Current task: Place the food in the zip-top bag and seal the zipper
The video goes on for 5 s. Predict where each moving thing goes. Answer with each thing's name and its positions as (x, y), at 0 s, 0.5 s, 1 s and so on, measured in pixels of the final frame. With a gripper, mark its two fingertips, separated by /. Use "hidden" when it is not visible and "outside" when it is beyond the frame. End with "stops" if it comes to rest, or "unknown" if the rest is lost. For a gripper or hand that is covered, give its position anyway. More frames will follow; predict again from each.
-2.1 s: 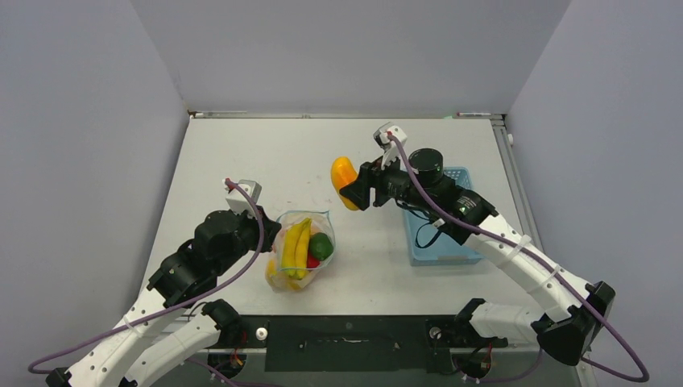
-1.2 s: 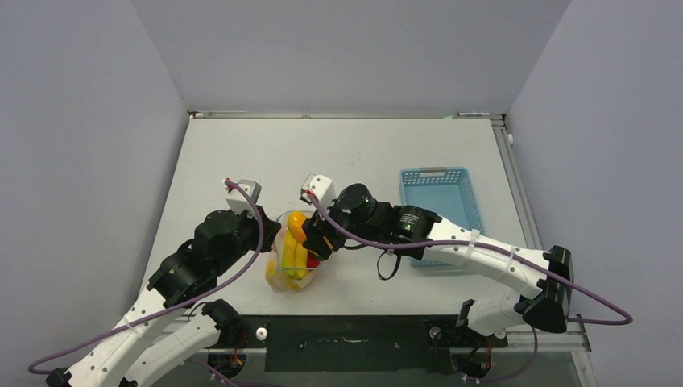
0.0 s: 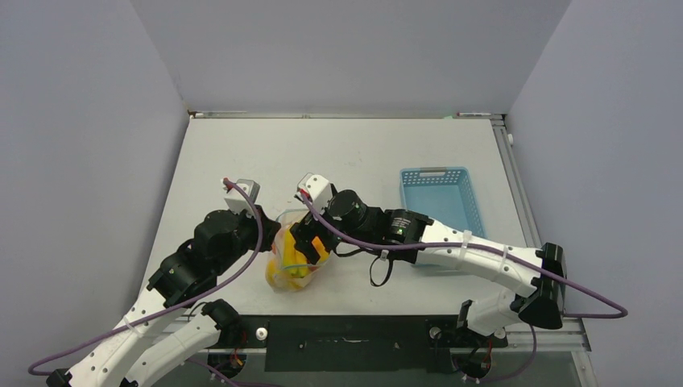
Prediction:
orange-yellow mango: (306, 245) (305, 243) (306, 237) (305, 233) (298, 231) (294, 232) (287, 232) (290, 233) (300, 235) (315, 237) (333, 234)
clear zip-top bag of fruit with blue zipper: (298, 252) (298, 251) (297, 246) (294, 243) (290, 241) (287, 240) (286, 239) (293, 244) (307, 250) (321, 257) (331, 254)
robot's left gripper: (278, 223)/(279, 223) (275, 221)/(277, 221) (271, 219)/(272, 219) (267, 220)/(268, 219) (264, 222)/(265, 221) (262, 222)/(263, 221) (264, 222)/(266, 221) (265, 221)/(279, 218) (275, 214)/(298, 221) (294, 217)/(312, 247) (312, 233)/(321, 268)
robot's right gripper: (296, 247)/(317, 219) (278, 265)/(305, 240) (269, 280)/(295, 263) (267, 273)/(289, 262) (273, 260)/(287, 254) (277, 258)/(281, 256) (285, 253)/(288, 251) (302, 243)/(305, 240) (327, 250)/(329, 247) (340, 255)/(341, 252) (338, 258)/(340, 255)

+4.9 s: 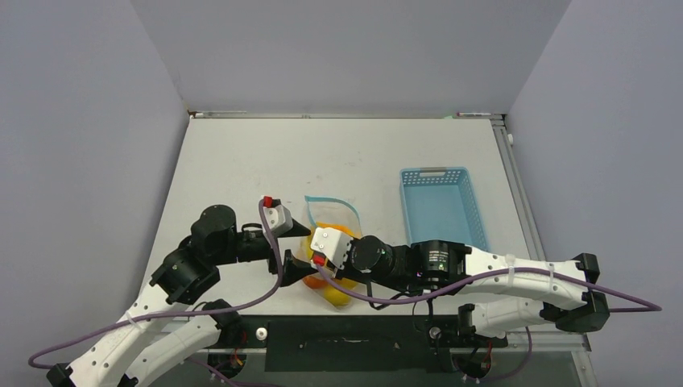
orange-yellow mango: (333, 234) (332, 234) (332, 234) (333, 235) (330, 237) (320, 239) (303, 285) (296, 284) (285, 276) (287, 283) (283, 283)
clear zip-top bag of fruit with blue zipper: (331, 254) (331, 254) (331, 254) (331, 254) (331, 255) (330, 256) (323, 296) (316, 293) (303, 292) stops
robot's left gripper: (311, 232)/(320, 267) (312, 236)/(321, 270) (311, 241)/(318, 276) (311, 243)/(317, 278) (311, 243)/(318, 278) (305, 229)/(314, 268) (311, 227)/(316, 269) (319, 245)/(316, 287) (319, 249)/(316, 288) (317, 256)/(317, 277) (317, 264)/(317, 266)
robot's right gripper: (338, 258)/(339, 255) (346, 254)/(360, 231) (354, 248)/(379, 225) (355, 264)/(370, 247) (359, 258)/(362, 255) (348, 251)/(350, 247) (332, 276)/(332, 271) (323, 278)/(324, 272) (317, 269)/(318, 263) (319, 265)/(320, 260) (322, 263)/(323, 258)

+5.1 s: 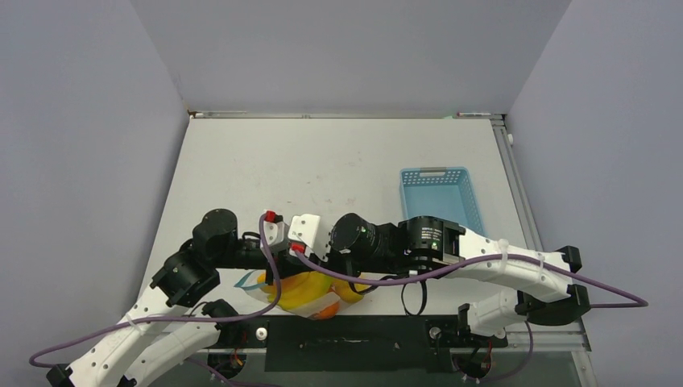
orange-yellow mango: (281, 282) (279, 290) (283, 294) (279, 296) (276, 296) (289, 307) (296, 301) (293, 292) (296, 288) (308, 284) (311, 279)
clear zip-top bag of fruit with blue zipper: (304, 289) (304, 297) (305, 305) (303, 306) (303, 306) (315, 308) (323, 306) (323, 305) (326, 303) (342, 302) (345, 300)
robot's left gripper: (317, 265)/(317, 267) (314, 273)/(314, 275) (312, 279)/(311, 281) (310, 281)/(310, 283) (309, 282)/(309, 284) (312, 268)/(308, 291) (315, 261)/(311, 289) (318, 264)/(316, 278) (319, 270)/(318, 272) stops
robot's right gripper: (323, 265)/(326, 256) (331, 282)/(339, 243) (328, 286)/(331, 259) (323, 284)/(325, 265) (322, 280)/(322, 276) (320, 283)/(320, 279) (319, 283)/(319, 279) (317, 281)/(318, 278) (317, 280)/(318, 276) (321, 273)/(322, 269) (328, 266)/(329, 262)

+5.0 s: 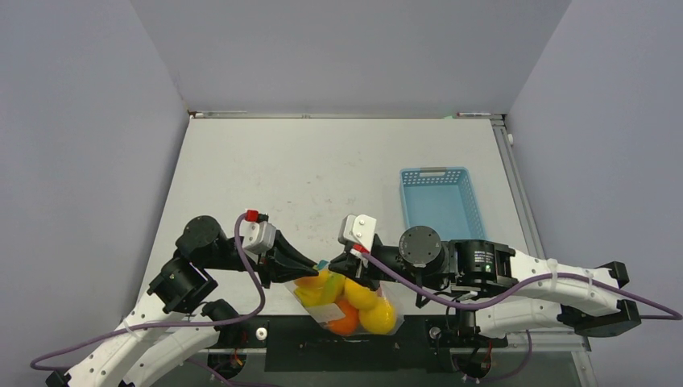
orange-yellow mango: (312, 279) (292, 292) (292, 292) (292, 292) (293, 292) (294, 290) (303, 286) (308, 278) (318, 265) (334, 252) (346, 240)
clear zip-top bag of fruit with blue zipper: (345, 300) (318, 300) (318, 300) (318, 300) (318, 300) (320, 298) (329, 289) (335, 280) (344, 262) (360, 247) (372, 238)
robot's right gripper: (329, 265)/(330, 261) (330, 258)/(331, 253) (320, 283)/(326, 255) (317, 282)/(320, 262) (316, 273)/(317, 269) (321, 265)/(321, 262) (337, 247)/(338, 244) (350, 232)/(352, 229) (365, 212)/(367, 209) (388, 191)/(391, 188) (396, 184)/(399, 182)

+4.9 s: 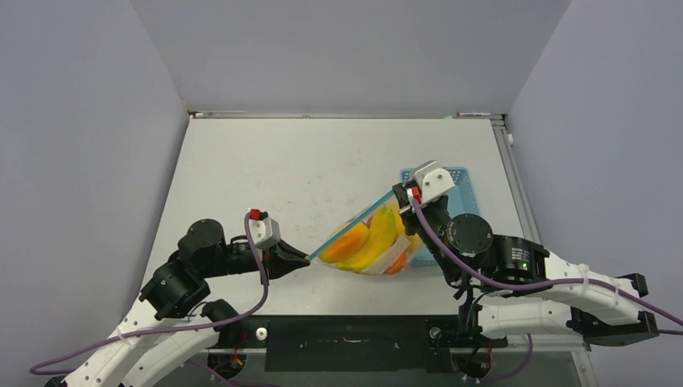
orange-yellow mango: (344, 243) (363, 216) (361, 210) (346, 224) (319, 246) (310, 265) (310, 272) (312, 269) (304, 259) (295, 235) (289, 210)
clear zip-top bag of fruit with blue zipper: (370, 239) (381, 227) (364, 243) (375, 247) (346, 266) (341, 280) (343, 293) (343, 286) (333, 272) (322, 238) (313, 201)
robot's left gripper: (309, 259)/(310, 261) (303, 243)/(312, 270) (294, 224)/(310, 257) (295, 219)/(311, 256) (306, 222)/(316, 264) (319, 232)/(321, 275) (325, 255)/(324, 268) (327, 261)/(327, 263) (323, 249)/(324, 251) (322, 213)/(323, 215) (315, 175)/(316, 176)
robot's right gripper: (396, 184)/(399, 182) (395, 184)/(399, 182) (380, 195)/(383, 192) (361, 210)/(364, 206) (343, 231)/(345, 228) (335, 246)/(336, 242) (332, 249)/(333, 245) (333, 250)/(334, 246) (341, 234)/(351, 216) (370, 209)/(401, 186) (377, 210)/(409, 189)

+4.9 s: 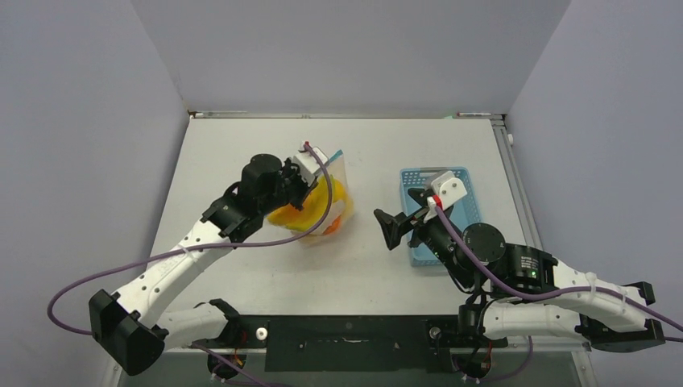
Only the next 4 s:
orange-yellow mango: (288, 214) (292, 183) hidden hidden (324, 242) (329, 242) stops
clear zip-top bag of fruit with blue zipper: (314, 204) (310, 175) (325, 189) (330, 202) (333, 213) (337, 217) stops
robot's left gripper: (316, 182)/(318, 183) (311, 152)/(312, 153) (345, 184)/(346, 186) (348, 211)/(350, 213) (349, 212)/(366, 231) (328, 204)/(355, 226) (298, 190)/(330, 203) (259, 194)/(294, 199) (238, 201)/(273, 203)
robot's right gripper: (376, 209)/(408, 189) (388, 211)/(419, 191) (388, 215)/(420, 195) (385, 217)/(418, 198) (390, 217)/(427, 201) (396, 213)/(434, 200) (382, 199)/(418, 188) (410, 180)/(444, 180) (431, 184)/(466, 187)

